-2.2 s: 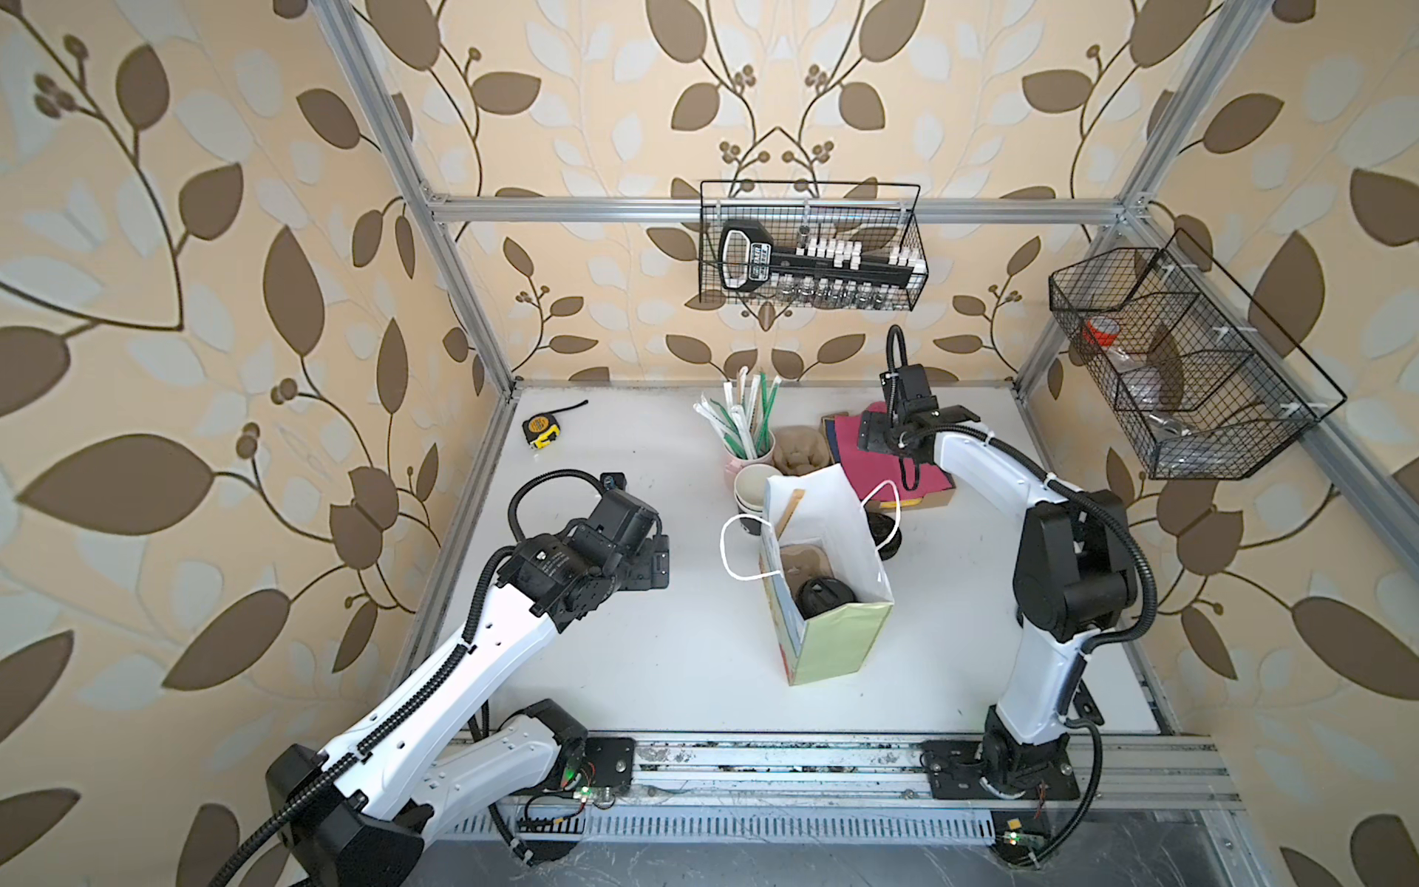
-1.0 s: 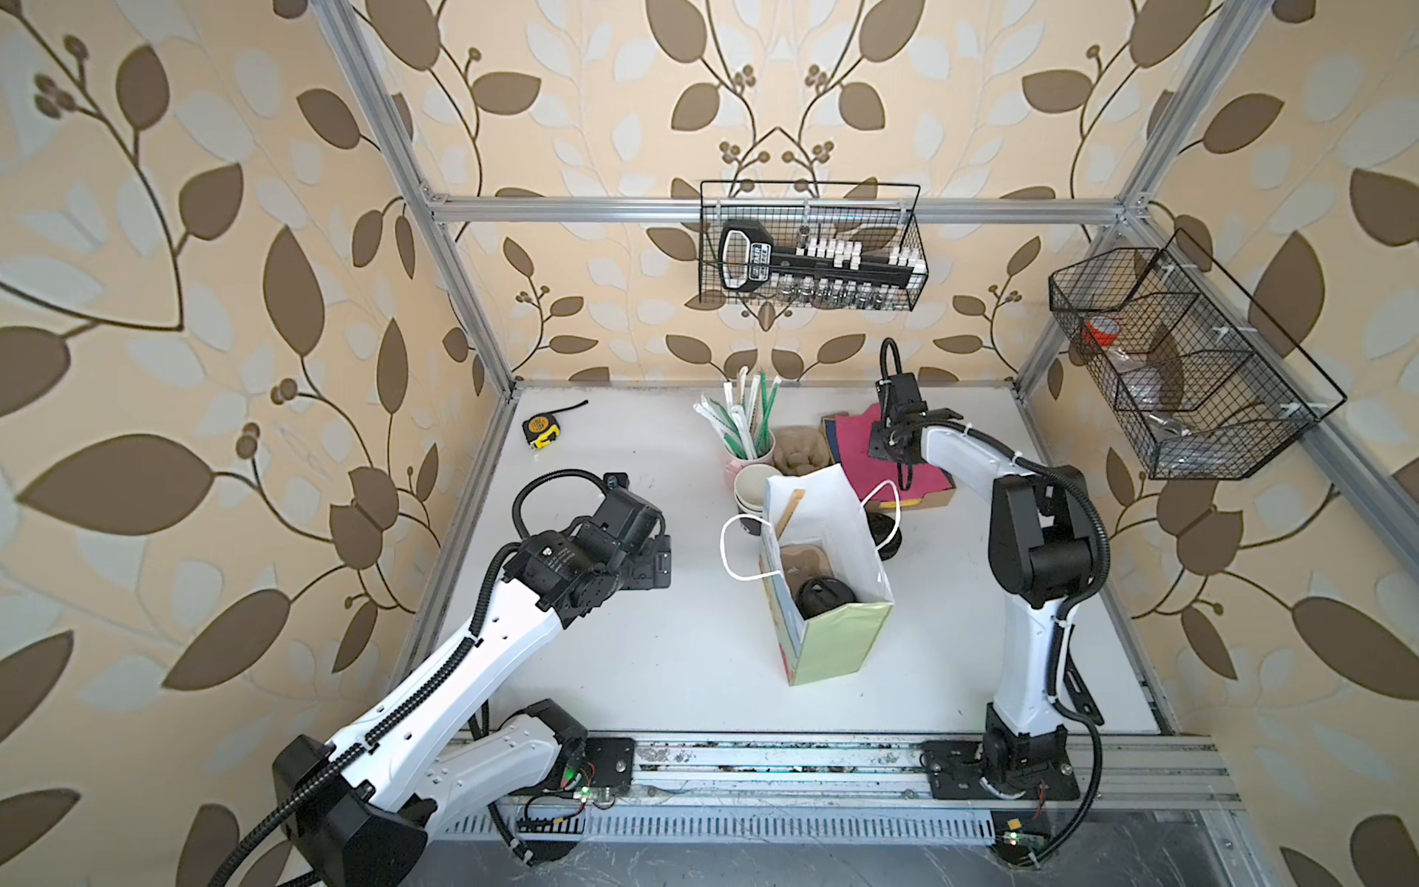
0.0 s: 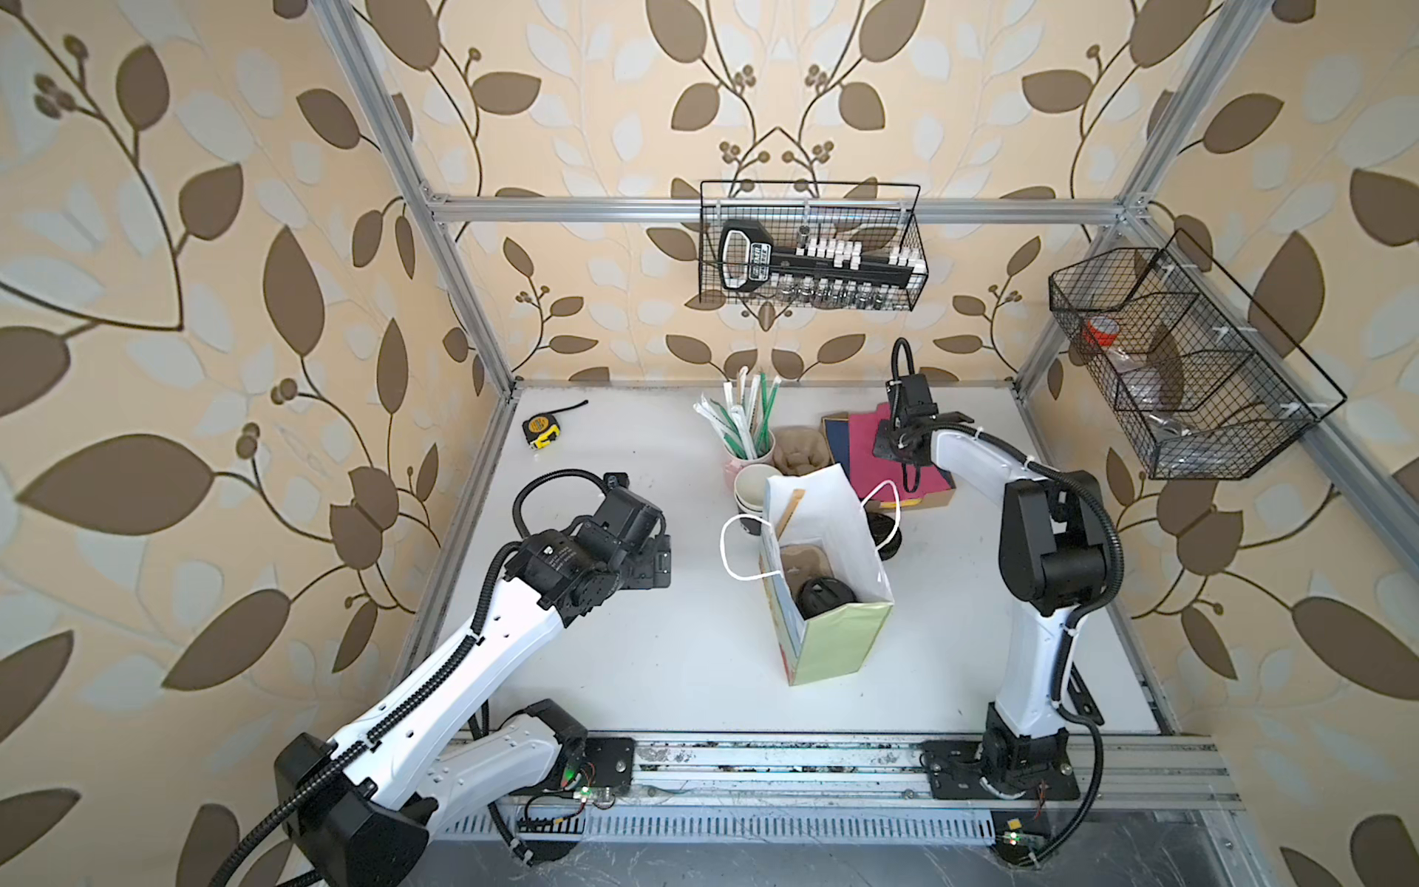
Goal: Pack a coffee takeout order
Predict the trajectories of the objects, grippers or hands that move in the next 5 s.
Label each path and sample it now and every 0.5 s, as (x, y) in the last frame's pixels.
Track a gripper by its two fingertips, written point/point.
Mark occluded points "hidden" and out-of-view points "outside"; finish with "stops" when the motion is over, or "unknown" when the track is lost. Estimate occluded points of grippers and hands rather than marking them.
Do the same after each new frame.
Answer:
pink napkin: (896, 452) (898, 438) (901, 424) (913, 408) (932, 388) (860, 424) (834, 470) (812, 515) (805, 545) stops
robot's right gripper: (896, 445)/(898, 445) (907, 426)/(909, 427) (915, 411)/(916, 412) (899, 409)/(901, 410) (944, 380)/(946, 380) (885, 425)/(887, 425) (849, 483)/(851, 482) (823, 523)/(825, 522) (810, 551)/(812, 551) stops

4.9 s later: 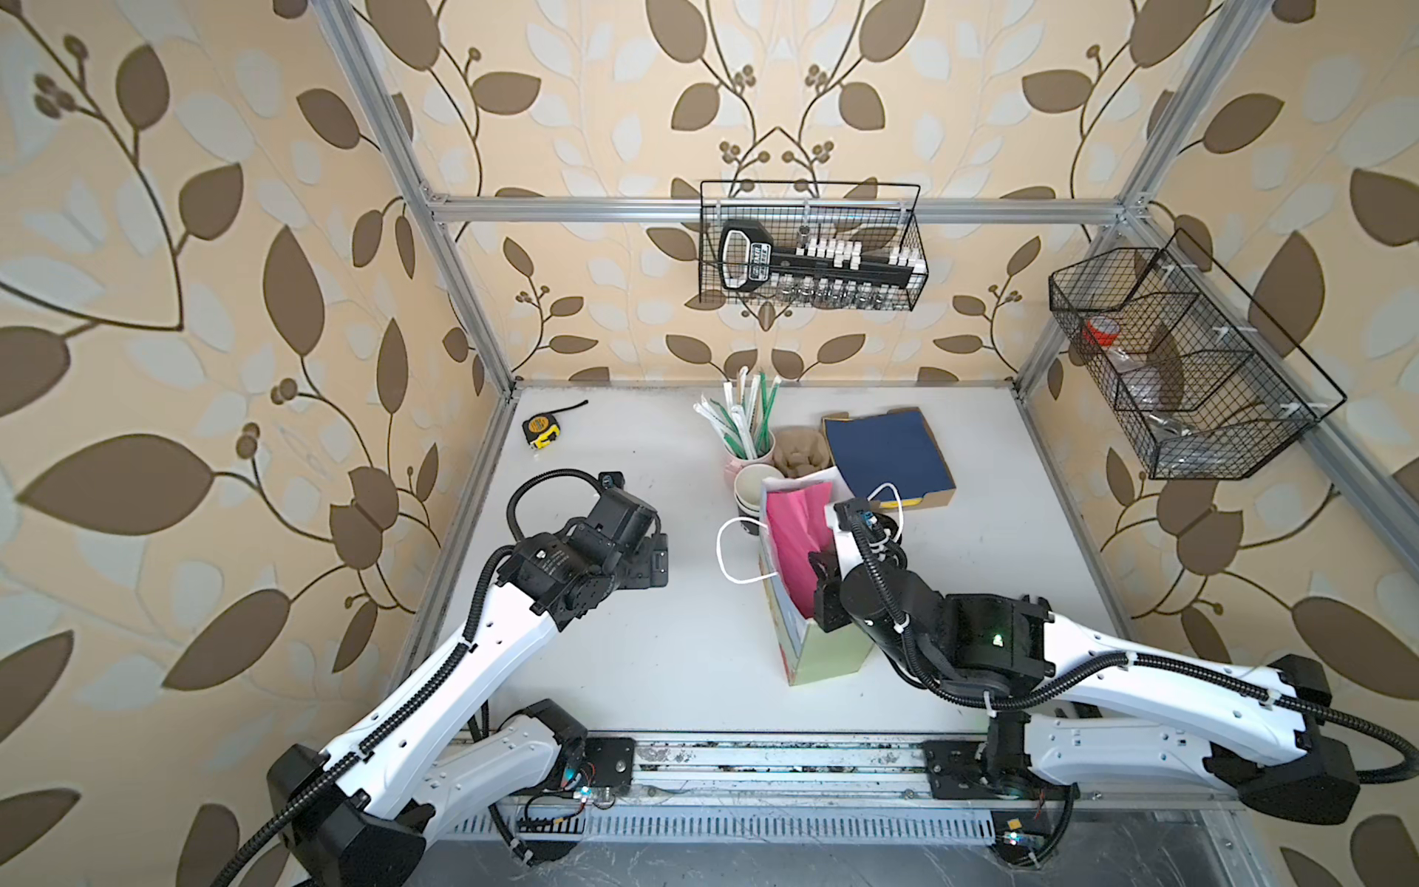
robot's left gripper: (593, 556)/(656, 554) (593, 556)/(657, 555) (593, 556)/(657, 555) (593, 556)/(657, 555) (594, 556)/(657, 555) (594, 556)/(657, 555) (593, 556)/(657, 554) (591, 555)/(655, 552) (584, 555)/(648, 549) (574, 549)/(639, 538) (572, 545)/(635, 532)
robot's right gripper: (811, 557)/(813, 556) (818, 528)/(820, 528) (813, 542)/(815, 541) (805, 533)/(825, 528) (795, 514)/(817, 509) (790, 504)/(823, 496) (815, 478)/(867, 463) (877, 441)/(934, 435) (935, 441)/(987, 463) (957, 486)/(1017, 508) (961, 513)/(1022, 533)

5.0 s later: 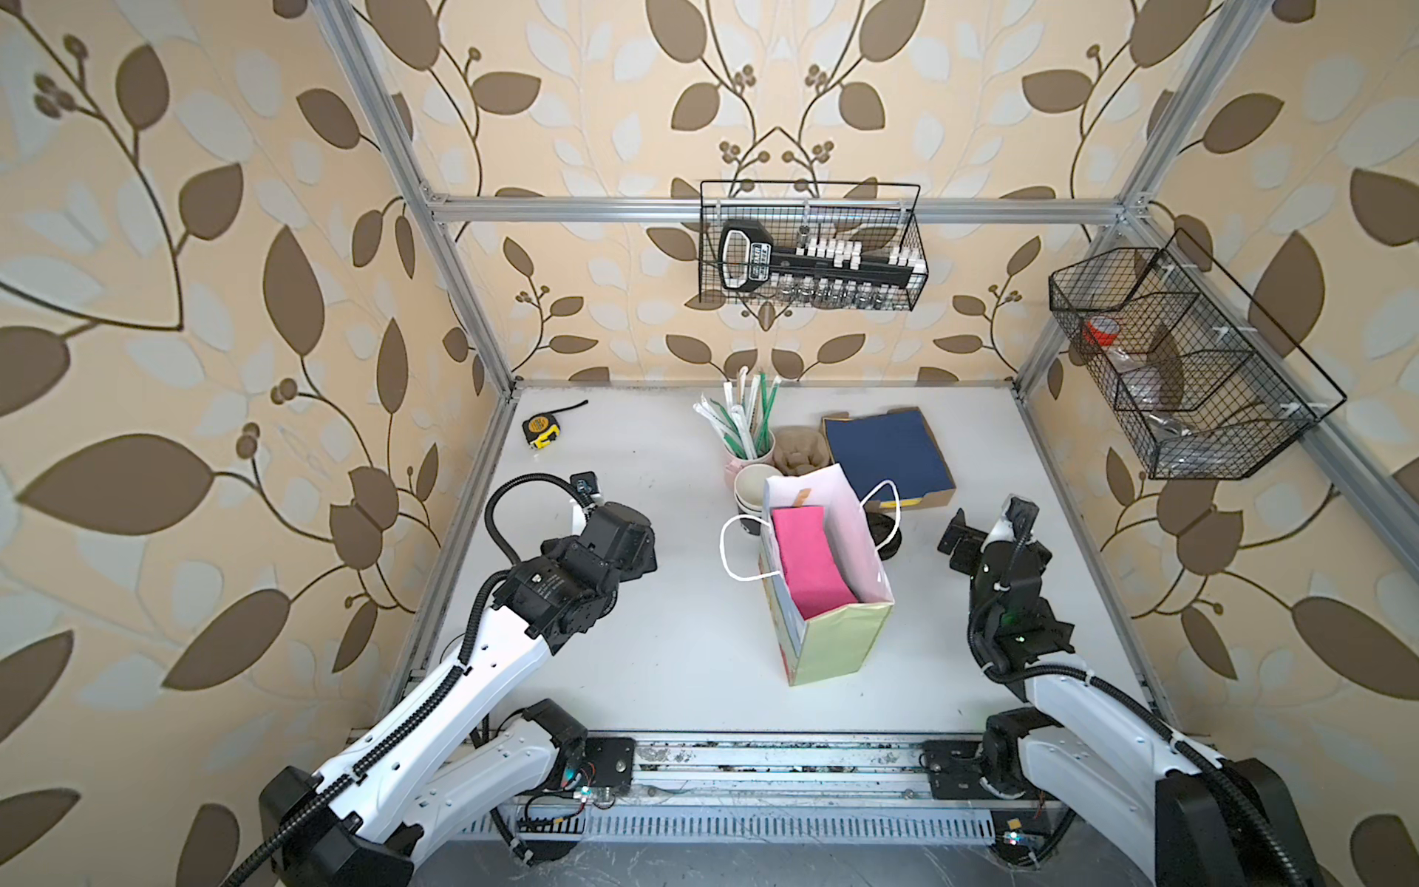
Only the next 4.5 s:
robot's left gripper: (573, 546)/(636, 533) (569, 539)/(631, 527) (571, 519)/(632, 511) (547, 521)/(604, 510) (570, 524)/(623, 520) stops

